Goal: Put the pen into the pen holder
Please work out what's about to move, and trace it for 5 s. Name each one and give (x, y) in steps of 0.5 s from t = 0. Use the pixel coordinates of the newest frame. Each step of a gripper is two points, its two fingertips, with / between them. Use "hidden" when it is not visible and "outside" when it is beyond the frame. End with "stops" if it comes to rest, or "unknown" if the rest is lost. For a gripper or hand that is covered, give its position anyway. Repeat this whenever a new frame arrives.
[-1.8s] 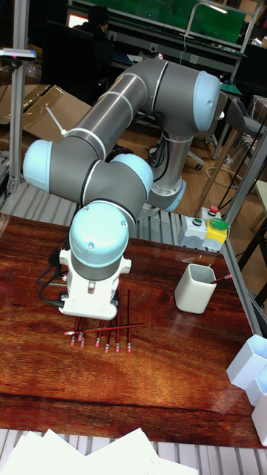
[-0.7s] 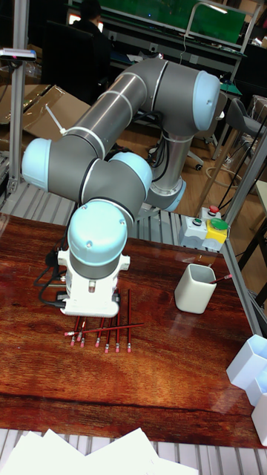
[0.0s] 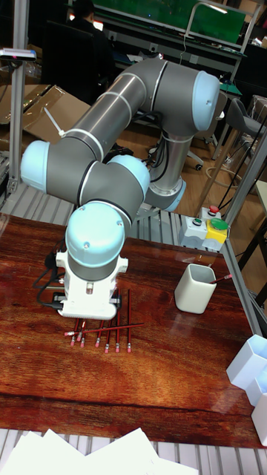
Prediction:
red pencil with pink eraser: (86, 311) (86, 311) (86, 311) (86, 311) (87, 312) (87, 312) (87, 312) (87, 312) (87, 312) (86, 312) (90, 307)
black two-finger gripper: (77, 311)/(97, 312) (77, 312)/(96, 314) (77, 313)/(94, 316) (77, 314)/(93, 317) (78, 316)/(92, 318) (78, 316)/(91, 319) (78, 316)/(91, 319) (79, 317)/(90, 319) (80, 317)/(90, 320) (81, 319)/(87, 321) (85, 316)/(90, 317)

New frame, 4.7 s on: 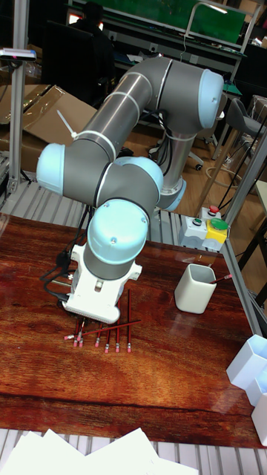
red pencil with pink eraser: (86, 312) (93, 304) (99, 296) (105, 288) (126, 265) (147, 250) (165, 245) (179, 240) (189, 238) (208, 239) (232, 243)
black two-finger gripper: (82, 320)/(87, 321) (87, 314)/(92, 315) (93, 307)/(98, 309) (98, 301)/(104, 303) (121, 279)/(126, 280) (143, 263)/(149, 264) (163, 256)/(169, 257) (178, 250)/(184, 251) (191, 244)/(197, 245) (211, 243)/(217, 244) (235, 244)/(243, 245)

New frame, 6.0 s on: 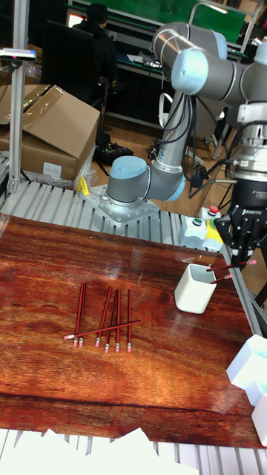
red pencil with pink eraser: (231, 266) (229, 264) (227, 261) (224, 259) (224, 259) (224, 258) (223, 261) (221, 266) (219, 270) (217, 275) (215, 279)
black two-finger gripper: (235, 265)/(242, 267) (233, 263)/(240, 265) (232, 261)/(239, 262) (230, 259)/(237, 260) (229, 258)/(236, 259) (228, 258)/(235, 259) (227, 260)/(234, 261) (225, 265)/(232, 264) (223, 269)/(230, 267) (216, 266)/(228, 265) (210, 264)/(226, 263)

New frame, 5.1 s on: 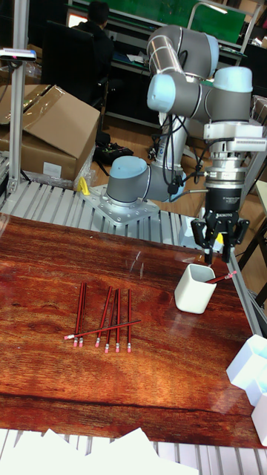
black two-finger gripper: (208, 263)/(226, 262) (190, 250)/(203, 250) (164, 247)/(176, 248) (145, 251)/(158, 253) (123, 261)/(138, 262) (102, 270)/(119, 272) (97, 274)/(118, 278) (92, 279)/(114, 284) (83, 288)/(103, 294) (73, 297)/(92, 304) (69, 312)/(86, 320)

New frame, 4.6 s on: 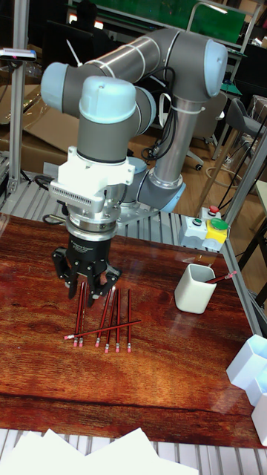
black two-finger gripper: (71, 298)/(90, 306) (69, 316)/(85, 324) (67, 334)/(80, 342) (68, 339)/(79, 345) (69, 343)/(78, 349) (72, 333)/(87, 343) (77, 321)/(98, 334) (77, 317)/(99, 331) (80, 320)/(101, 333) (83, 323)/(103, 335) (89, 318)/(103, 326)

